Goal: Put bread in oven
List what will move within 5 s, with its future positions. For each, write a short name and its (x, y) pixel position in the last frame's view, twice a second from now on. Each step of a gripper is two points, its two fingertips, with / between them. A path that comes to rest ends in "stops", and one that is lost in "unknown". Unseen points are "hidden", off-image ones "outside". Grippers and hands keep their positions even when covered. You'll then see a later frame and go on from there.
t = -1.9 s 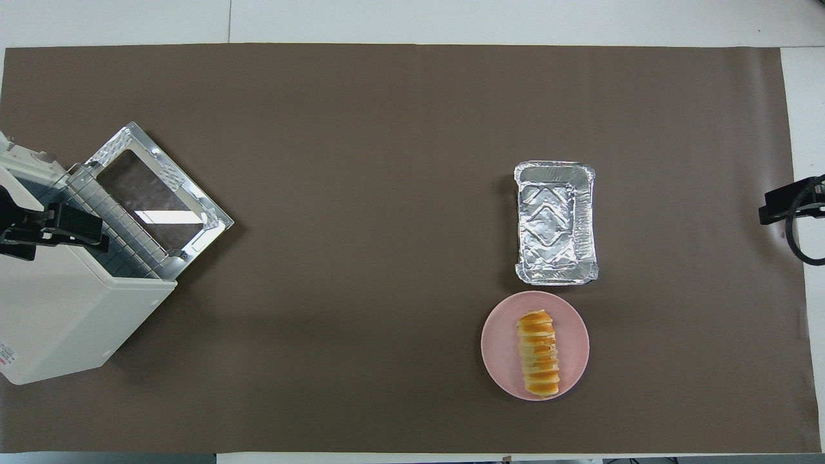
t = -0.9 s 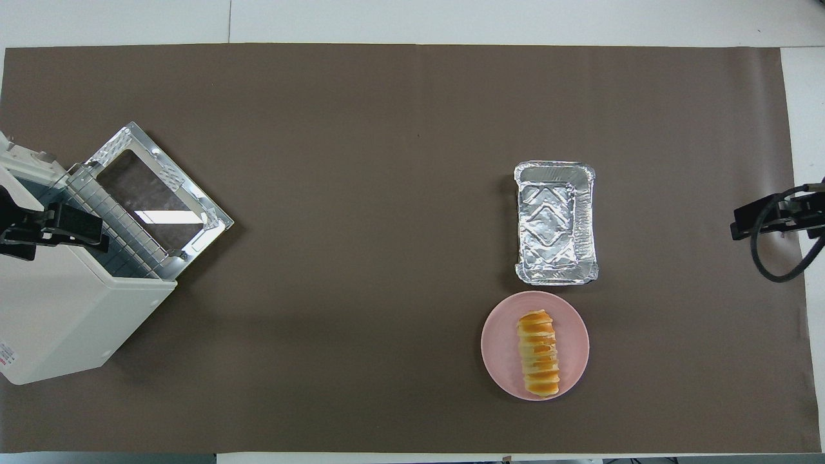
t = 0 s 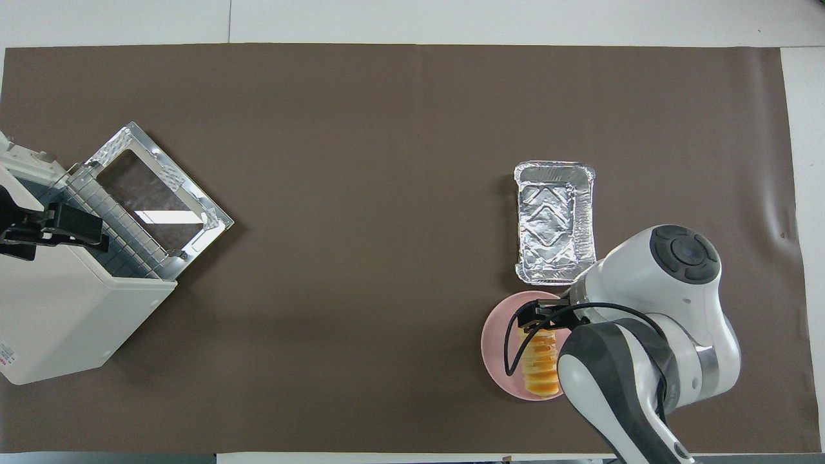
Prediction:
golden ridged bread roll: (539, 352) (539, 352) (539, 352) (542, 353) (550, 326) (549, 254) (543, 215) (540, 225) stops
robot's right gripper: (576, 329)/(527, 326) (571, 350)/(525, 342) (562, 355)/(531, 350) (546, 354)/(542, 353) (552, 328)/(548, 328) (566, 234)/(563, 234) (548, 211)/(544, 210) (544, 223)/(541, 222) (569, 223)/(539, 220) (646, 205)/(596, 203) (670, 209)/(618, 206)

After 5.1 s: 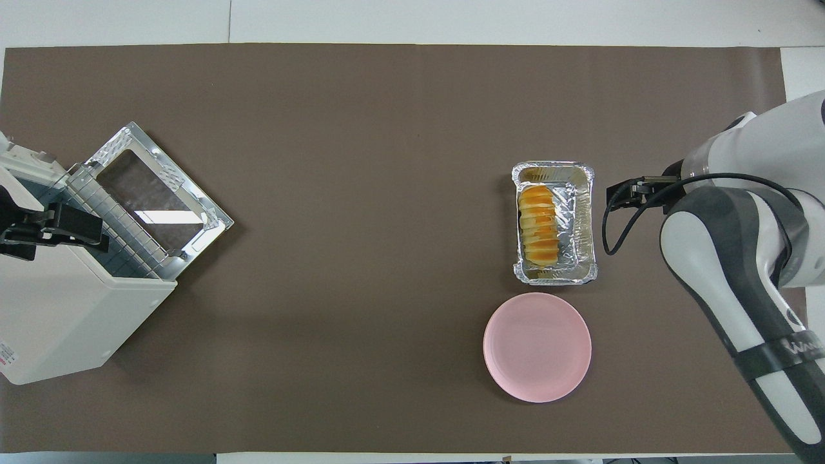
golden ridged bread roll: (539, 226) (539, 226) (539, 226) (531, 220) (447, 189) (370, 193) (360, 198) stops
aluminium foil tray: (554, 223) (554, 223) (554, 223) (544, 217) (459, 187) (377, 190) (365, 194) stops
robot's left gripper: (99, 243)/(29, 251) (96, 243)/(26, 251) (92, 241)/(21, 249) (93, 241)/(21, 249) (95, 241)/(24, 248) (95, 241)/(24, 248) (100, 234)/(28, 241) (145, 206)/(75, 208) (256, 180)/(198, 175) (372, 188)/(321, 184) (429, 213)/(384, 208)
robot's right gripper: (663, 207)/(611, 205) (613, 215)/(569, 214) (590, 234)/(567, 234) (577, 224)/(576, 224) (492, 198)/(491, 198) (403, 204)/(402, 204) (397, 204)/(394, 204) (419, 206)/(388, 206) (517, 184)/(462, 187) (657, 193)/(597, 198) (715, 206)/(651, 208)

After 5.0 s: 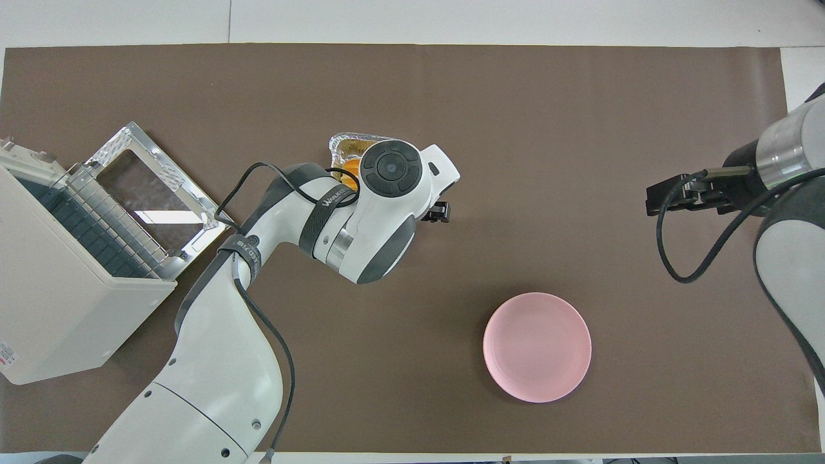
golden ridged bread roll: (357, 198) (348, 193) (305, 174) (174, 158) (109, 189) (89, 211) (87, 233) stops
aluminium foil tray: (363, 195) (353, 189) (305, 170) (175, 157) (108, 188) (89, 208) (87, 223) stops
robot's left gripper: (429, 213)/(384, 208) (412, 210)/(394, 208) (341, 161)/(340, 161) (205, 135)/(204, 135) (145, 163)/(144, 164) (123, 183)/(122, 184) (115, 209)/(114, 209) (121, 207)/(106, 215) (141, 153)/(84, 167) (135, 162)/(71, 168) (112, 218)/(45, 218)
robot's right gripper: (715, 206)/(651, 208) (756, 201)/(686, 201) (773, 220)/(703, 217) (787, 220)/(717, 217) (797, 220)/(724, 218) (798, 228)/(725, 225) stops

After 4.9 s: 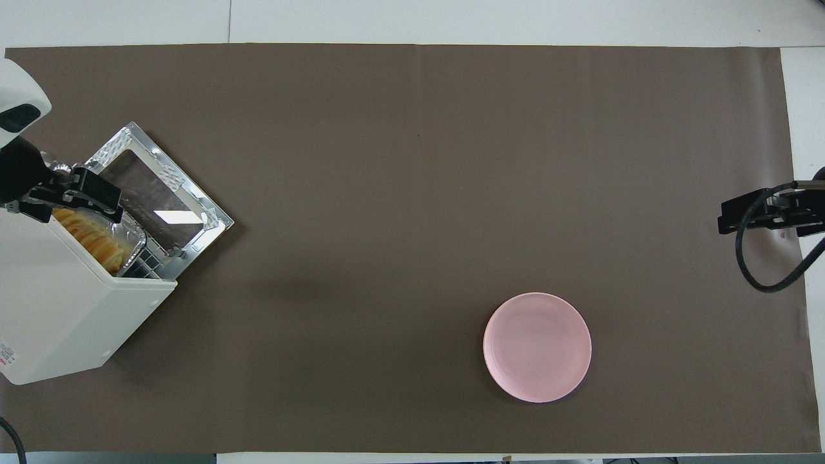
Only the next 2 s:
robot's left gripper: (112, 214)/(45, 214) (104, 235)/(37, 233) (113, 234)/(44, 228) (101, 230)/(29, 225) (107, 240)/(36, 235)

